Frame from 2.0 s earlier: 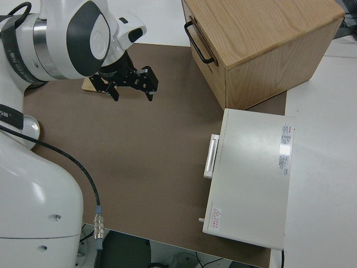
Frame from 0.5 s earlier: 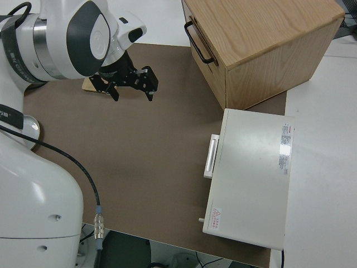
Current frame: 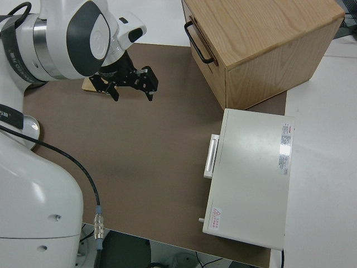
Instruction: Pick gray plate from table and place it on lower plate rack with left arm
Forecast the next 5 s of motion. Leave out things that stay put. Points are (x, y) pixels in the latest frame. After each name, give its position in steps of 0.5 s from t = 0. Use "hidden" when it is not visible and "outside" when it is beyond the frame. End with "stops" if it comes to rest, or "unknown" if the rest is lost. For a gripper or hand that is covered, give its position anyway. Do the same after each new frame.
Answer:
gray plate: (22, 134) (18, 128) (15, 122) (12, 117) hidden hidden hidden hidden hidden hidden hidden

